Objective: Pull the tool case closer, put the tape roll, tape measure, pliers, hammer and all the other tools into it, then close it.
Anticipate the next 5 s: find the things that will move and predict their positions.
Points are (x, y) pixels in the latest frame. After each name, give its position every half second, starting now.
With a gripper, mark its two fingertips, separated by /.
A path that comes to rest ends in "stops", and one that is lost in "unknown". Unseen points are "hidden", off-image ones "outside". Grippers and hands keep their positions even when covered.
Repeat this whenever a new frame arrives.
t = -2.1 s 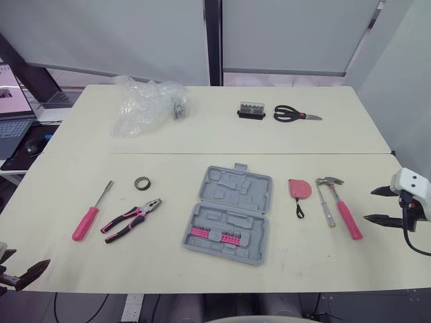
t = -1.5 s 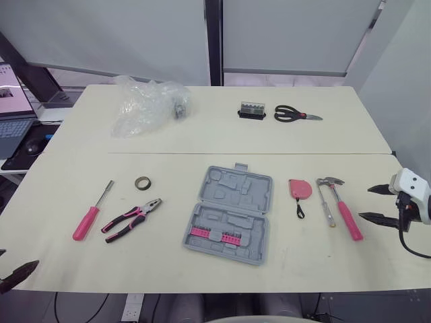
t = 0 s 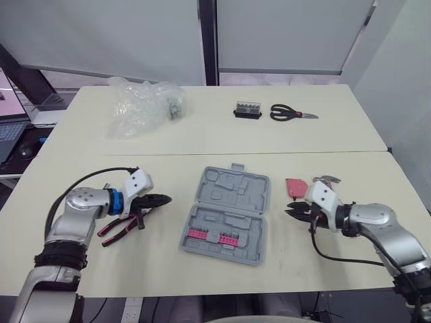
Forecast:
gray plastic tool case: (229, 214) (229, 214) (229, 214) (232, 219) (236, 233) (236, 242) (235, 251) (234, 258) stops
left gripper: (171, 198)/(171, 200) (188, 200)/(188, 202) (198, 200)/(198, 202) (203, 209)/(202, 210) (204, 226)/(203, 227) (203, 234)/(202, 236) (201, 242)/(201, 244) (200, 250)/(199, 252) (192, 248)/(191, 250) (179, 242)/(179, 244) (73, 211)/(86, 219)
right gripper: (287, 205)/(285, 211) (274, 212)/(273, 214) (265, 215)/(265, 216) (264, 215)/(264, 217) (269, 226)/(269, 227) (269, 236)/(269, 238) (270, 246)/(270, 248) (269, 252)/(269, 253) (277, 246)/(277, 248) (292, 236)/(292, 238) (349, 208)/(345, 219)

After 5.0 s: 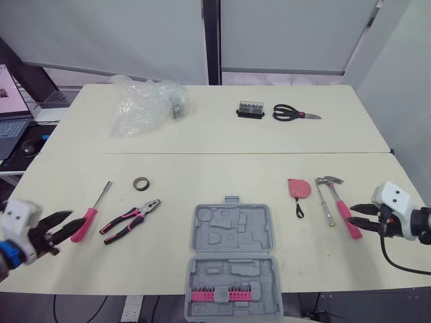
black tape roll: (143, 183) (143, 183) (143, 183) (143, 183) (143, 183) (143, 183) (143, 178) (143, 172) (177, 194) (204, 211) (205, 212)
left gripper: (73, 211)/(86, 219) (24, 248)/(57, 251) (59, 217)/(84, 225) (95, 187)/(111, 200) (124, 172)/(136, 186) (139, 176)/(151, 190) (146, 176)/(153, 184) (152, 175)/(155, 178) (184, 196)/(187, 200) (209, 212)/(212, 219) (208, 207)/(213, 223)
right gripper: (349, 208)/(345, 219) (360, 203)/(352, 227) (309, 193)/(302, 222) (257, 184)/(253, 216) (237, 184)/(230, 216) (232, 186)/(223, 217) (240, 190)/(230, 221) (248, 193)/(238, 225) (255, 197)/(245, 229) (260, 200)/(251, 232) (260, 199)/(251, 230)

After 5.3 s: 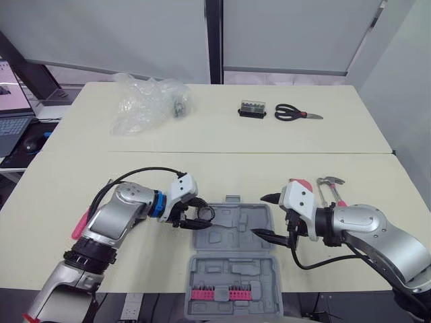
left gripper: (207, 204)/(213, 225) (207, 201)/(211, 225) (210, 204)/(212, 222) (213, 207)/(214, 219) (202, 197)/(203, 206) (125, 200)/(136, 209) (53, 240)/(80, 243) (56, 237)/(86, 247) (144, 205)/(159, 232) (217, 195)/(220, 233) (233, 198)/(234, 238)
right gripper: (260, 199)/(251, 229) (260, 198)/(251, 229) (261, 198)/(251, 228) (262, 197)/(251, 228) (262, 191)/(250, 221) (313, 187)/(295, 210) (365, 192)/(345, 210) (364, 205)/(346, 225) (327, 210)/(311, 227) (303, 205)/(287, 213) (298, 202)/(289, 205)

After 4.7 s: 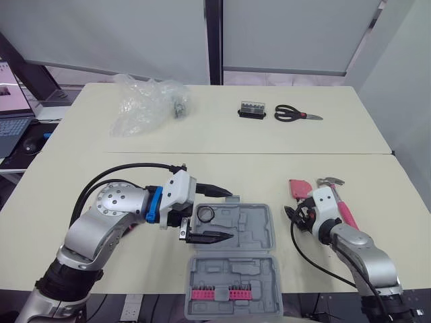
pink tape measure: (300, 190) (300, 190) (300, 194) (300, 201) (300, 209) (301, 220) (303, 246) (303, 255) stops
left gripper: (233, 195)/(234, 236) (232, 199)/(234, 239) (229, 212)/(228, 252) (227, 219)/(226, 260) (226, 224)/(224, 267) (226, 230)/(223, 274) (231, 235)/(229, 281) (231, 235)/(230, 282) (232, 234)/(231, 281) (234, 235)/(234, 283) (238, 236)/(236, 286)
right gripper: (300, 202)/(284, 206) (297, 202)/(291, 204) (299, 207)/(296, 209) (301, 214)/(298, 216) (303, 221)/(300, 223) (305, 233)/(302, 234) (305, 260)/(301, 262) (301, 269)/(297, 271) (304, 273)/(295, 281) (303, 264)/(296, 279) (300, 251)/(299, 275)

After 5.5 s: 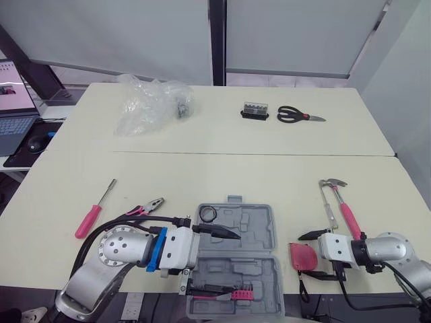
pink tape measure: (302, 256) (303, 239) (273, 218) (263, 215) (259, 217) (257, 218) stops
left gripper: (241, 238)/(239, 289) (225, 217)/(226, 263) (209, 204)/(214, 242) (208, 202)/(215, 238) (212, 202)/(219, 239) (213, 203)/(220, 239) (213, 203)/(220, 240) (213, 202)/(220, 240) (215, 202)/(220, 240) (213, 202)/(218, 239) (141, 185)/(158, 211)
right gripper: (298, 239)/(301, 271) (298, 224)/(300, 252) (272, 205)/(272, 230) (261, 203)/(261, 227) (256, 206)/(256, 228) (251, 200)/(253, 227) (244, 191)/(251, 221) (252, 203)/(254, 219) (257, 207)/(257, 219) (255, 207)/(255, 219) (276, 187)/(274, 199)

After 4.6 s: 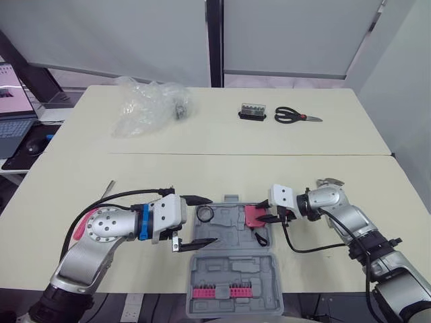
pink and black pliers: hidden (132, 219) (132, 219) (132, 219) (132, 219) (132, 219) (132, 219) (133, 219) (145, 217) (171, 216) (198, 215)
left gripper: (213, 202)/(218, 239) (122, 195)/(141, 219) (43, 238)/(70, 253) (40, 243)/(67, 257) (50, 244)/(76, 260) (69, 229)/(93, 247) (98, 213)/(116, 233) (126, 206)/(140, 222) (145, 206)/(157, 217) (175, 205)/(182, 219) (204, 205)/(206, 221)
right gripper: (255, 207)/(255, 219) (296, 193)/(292, 207) (378, 214)/(366, 238) (378, 206)/(366, 232) (294, 192)/(295, 227) (262, 192)/(267, 231) (251, 195)/(255, 234) (247, 195)/(250, 234) (251, 191)/(253, 229) (265, 184)/(264, 221) (278, 178)/(275, 212)

